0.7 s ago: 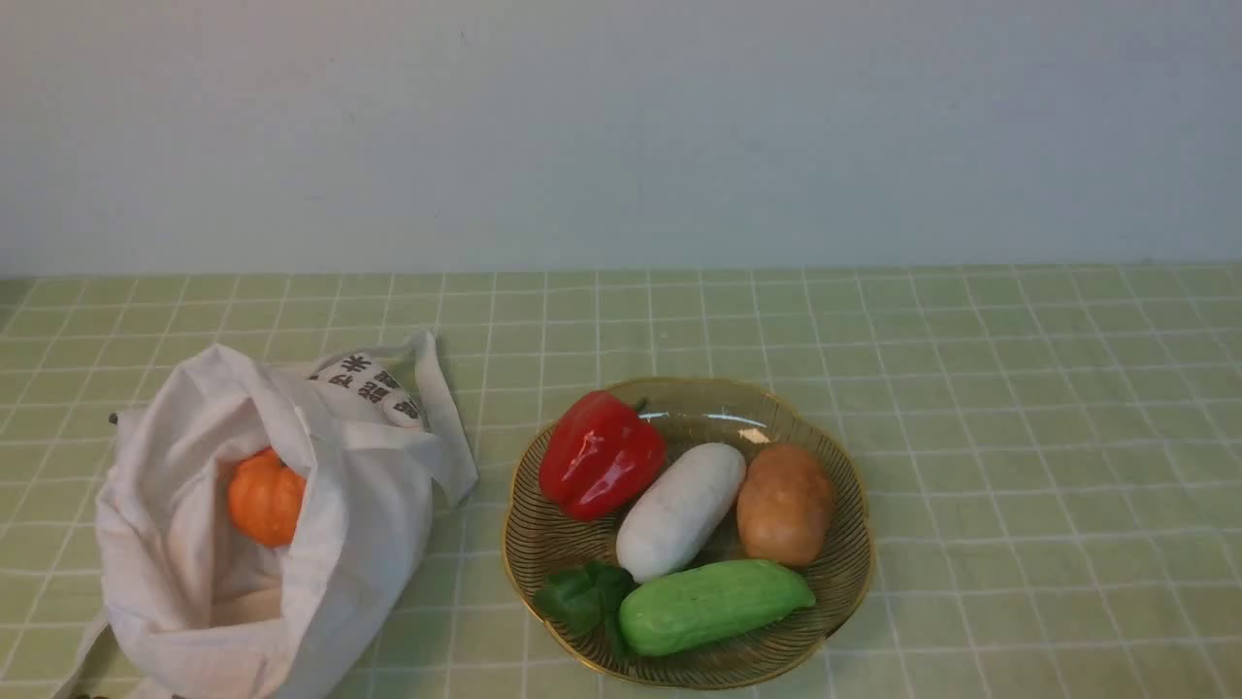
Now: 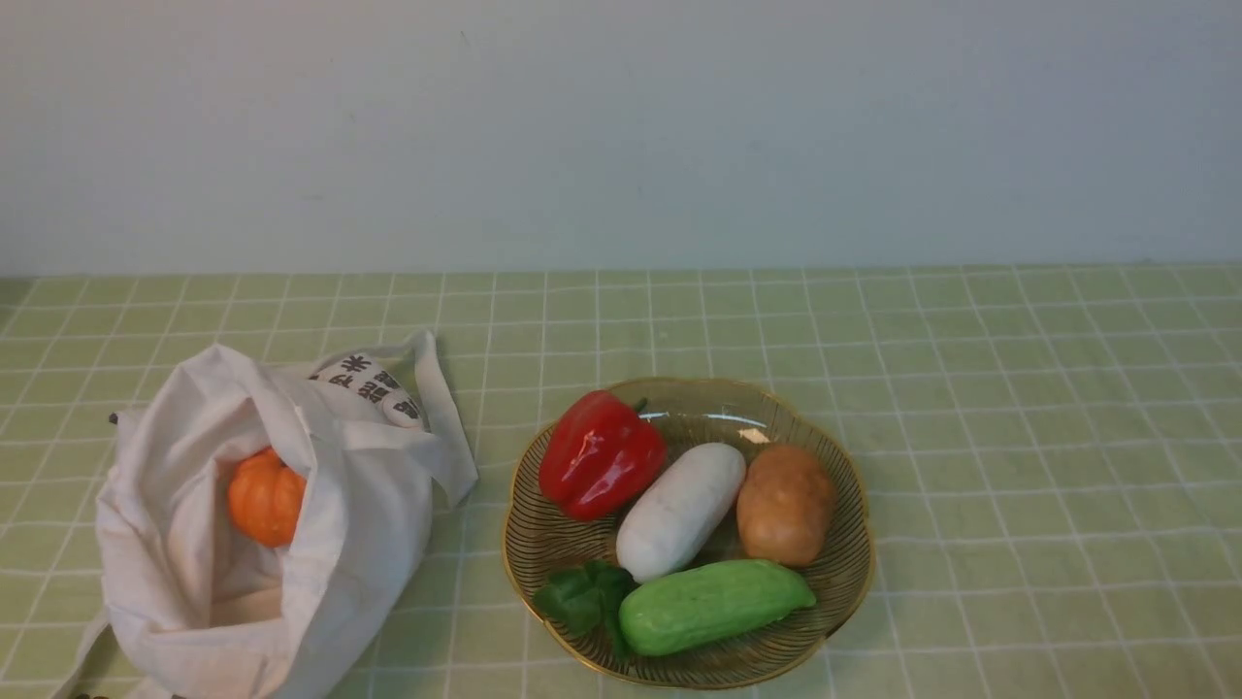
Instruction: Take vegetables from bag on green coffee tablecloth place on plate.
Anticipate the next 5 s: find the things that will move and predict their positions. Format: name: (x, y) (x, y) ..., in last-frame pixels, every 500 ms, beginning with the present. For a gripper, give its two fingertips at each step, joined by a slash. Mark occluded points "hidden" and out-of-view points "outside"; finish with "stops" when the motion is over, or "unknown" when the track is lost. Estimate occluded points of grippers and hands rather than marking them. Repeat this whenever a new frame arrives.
small orange pumpkin: (279, 497) (279, 497) (279, 497) (279, 497) (279, 497) (289, 495) (287, 493) (273, 493) (264, 492) (274, 487) (662, 452)
robot's left gripper: outside (102, 688)/(102, 688) outside (135, 505)/(135, 505) (148, 499)/(148, 499) (262, 437)/(303, 451) (281, 435)/(345, 458) (315, 440)/(331, 446) (254, 438)/(262, 441) (279, 416)/(288, 420) (672, 405)/(679, 410)

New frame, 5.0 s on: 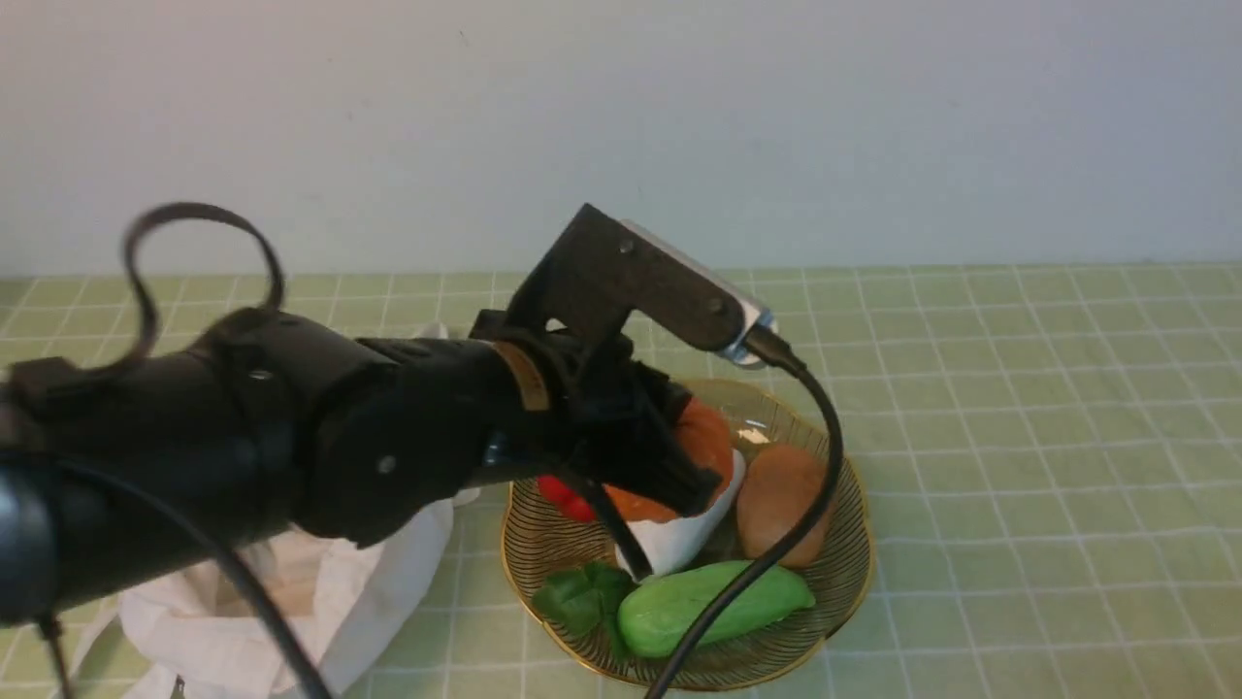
small orange pumpkin: (662, 452) (620, 520) (581, 544) (551, 540) stops
robot's left gripper: (672, 405)/(679, 410) (681, 426)/(714, 450) (594, 356)/(654, 397) (223, 282)/(223, 282) outside outside (6, 660)/(6, 660) outside stops

